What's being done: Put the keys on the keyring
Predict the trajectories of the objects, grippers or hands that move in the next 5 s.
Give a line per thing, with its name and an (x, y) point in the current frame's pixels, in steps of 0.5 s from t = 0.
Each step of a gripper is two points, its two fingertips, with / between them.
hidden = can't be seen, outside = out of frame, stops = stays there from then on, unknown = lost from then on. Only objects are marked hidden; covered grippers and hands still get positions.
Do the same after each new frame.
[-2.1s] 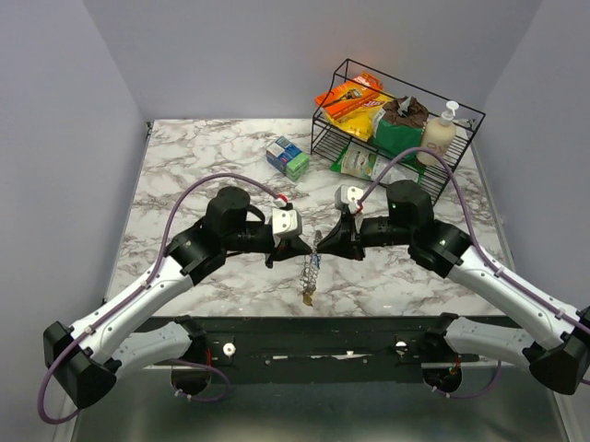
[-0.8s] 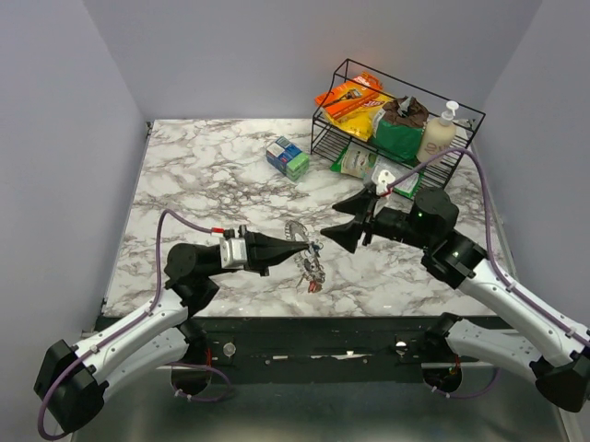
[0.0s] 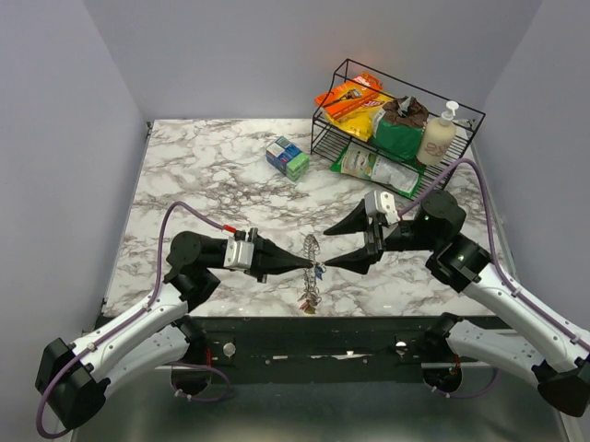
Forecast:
robot's right gripper: (325, 262)/(323, 234) (324, 270)/(320, 255) (323, 267)/(321, 259) (321, 263)/(321, 263) (319, 264)/(319, 264) (317, 265)/(317, 265) (316, 265)/(316, 265) (322, 268)/(318, 256) (321, 267)/(318, 256) (317, 265)/(316, 262) (316, 262)/(316, 262)

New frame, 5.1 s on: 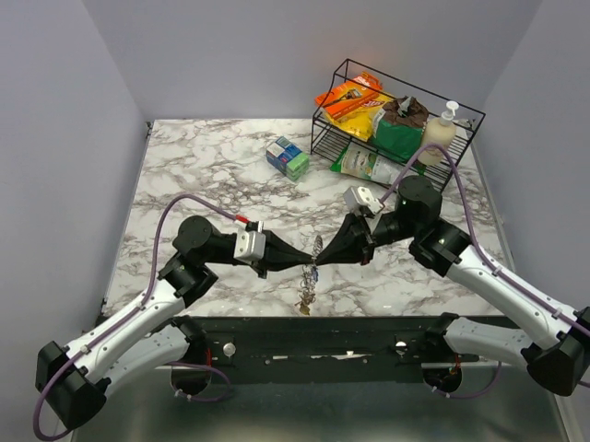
metal disc with keyrings: (312, 270) (308, 265) (308, 267) (310, 267) (311, 265) (309, 264) (310, 263) (310, 259) stops
blue-tagged key: (315, 273) (313, 267) (313, 263) (315, 263) (315, 262) (314, 262) (314, 262) (314, 257) (321, 252) (320, 255) (321, 261)
robot's left gripper: (315, 260)/(315, 260) (306, 234)/(307, 256) (306, 241)/(306, 254) (307, 243)/(308, 253) (310, 246)/(310, 251) (312, 249)/(312, 250) (313, 249)/(313, 249) (313, 244)/(313, 244) (316, 239)/(316, 239) (316, 245)/(316, 245) (316, 248)/(316, 248)
robot's right gripper: (315, 260)/(315, 260) (310, 253)/(310, 253) (312, 253)/(312, 253) (311, 252)/(311, 252) (311, 252)/(311, 252) (311, 251)/(311, 251) (313, 252)/(313, 250) (319, 250)/(322, 228) (328, 238)/(336, 216) (329, 238)/(332, 224) (329, 261)/(328, 241)

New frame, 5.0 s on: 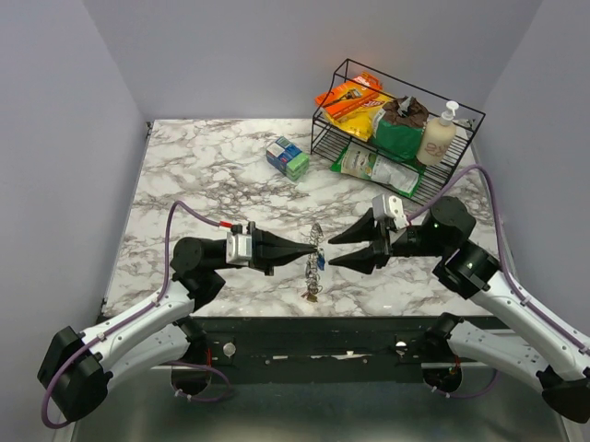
metal disc with keyrings: (314, 259) (315, 261) (310, 258) (304, 257) (303, 258) (321, 261) (309, 257) (311, 250) (333, 222) (347, 194) (331, 223)
blue-tagged key: (321, 261) (322, 259) (320, 255) (320, 253) (320, 254) (321, 258) (318, 256) (320, 245) (336, 218) (347, 196) (328, 228)
robot's left gripper: (316, 248)/(316, 248) (317, 247)/(317, 247) (317, 247)/(317, 247) (317, 248)/(317, 248) (317, 248)/(317, 248) (316, 247)/(316, 247) (315, 245)/(315, 245) (319, 233)/(319, 233) (333, 201)/(333, 201) (343, 182)/(343, 182) (320, 219)/(320, 219)
robot's right gripper: (329, 261)/(328, 242) (322, 261)/(321, 250) (321, 253)/(321, 250) (319, 250)/(319, 250) (318, 250)/(318, 250) (323, 258)/(323, 242) (332, 261)/(340, 224) (332, 260)/(341, 222) (332, 260)/(340, 223) (333, 262)/(342, 226) (332, 263)/(341, 229)

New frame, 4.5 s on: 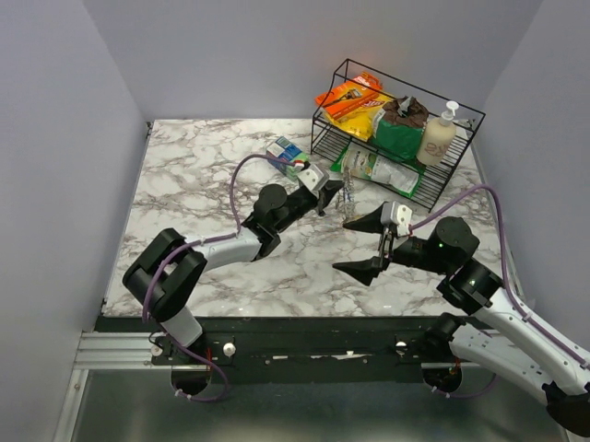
metal disc with keyrings: (347, 194) (331, 223) (320, 240) (317, 247) stops
blue-tagged key: (347, 196) (328, 228) (315, 247) (313, 254) stops
robot's left gripper: (343, 182)/(343, 182) (320, 219)/(320, 219) (307, 241)/(307, 241) (300, 250)/(309, 257) (290, 226)/(315, 245) (270, 194)/(301, 211) (273, 197)/(304, 214) (290, 195)/(318, 212) (274, 194)/(300, 201) (233, 197)/(258, 192) (216, 205)/(241, 194)
robot's right gripper: (333, 262)/(342, 226) (332, 263)/(341, 229) (331, 265)/(339, 231) (331, 267)/(339, 232) (331, 269)/(337, 234) (331, 268)/(337, 233) (329, 268)/(336, 233) (323, 253)/(335, 223) (330, 223)/(356, 210) (346, 210)/(376, 206) (347, 210)/(377, 208)

